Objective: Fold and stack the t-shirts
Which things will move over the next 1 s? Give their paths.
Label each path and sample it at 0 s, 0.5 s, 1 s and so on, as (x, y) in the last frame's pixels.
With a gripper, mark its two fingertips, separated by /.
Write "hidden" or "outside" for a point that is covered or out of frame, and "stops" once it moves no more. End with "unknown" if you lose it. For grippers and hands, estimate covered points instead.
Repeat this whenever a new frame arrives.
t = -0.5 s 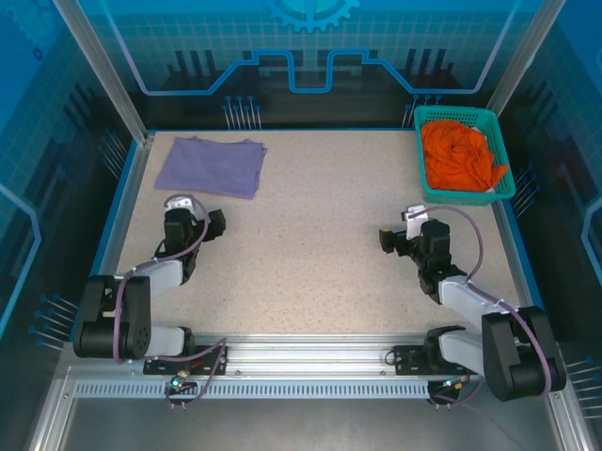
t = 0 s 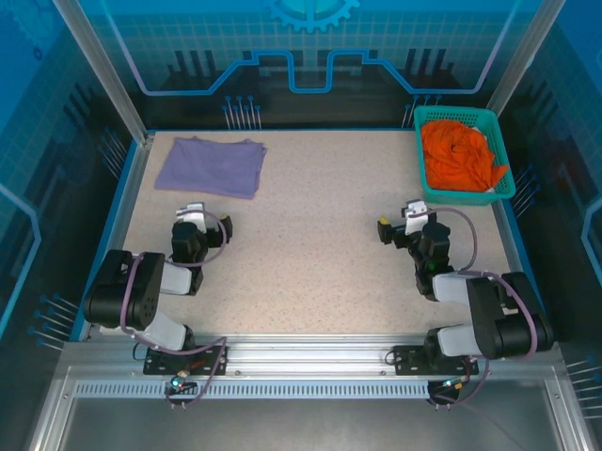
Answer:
robot's right gripper: (385, 217)/(416, 210) (396, 207)/(429, 206) (396, 206)/(429, 205)

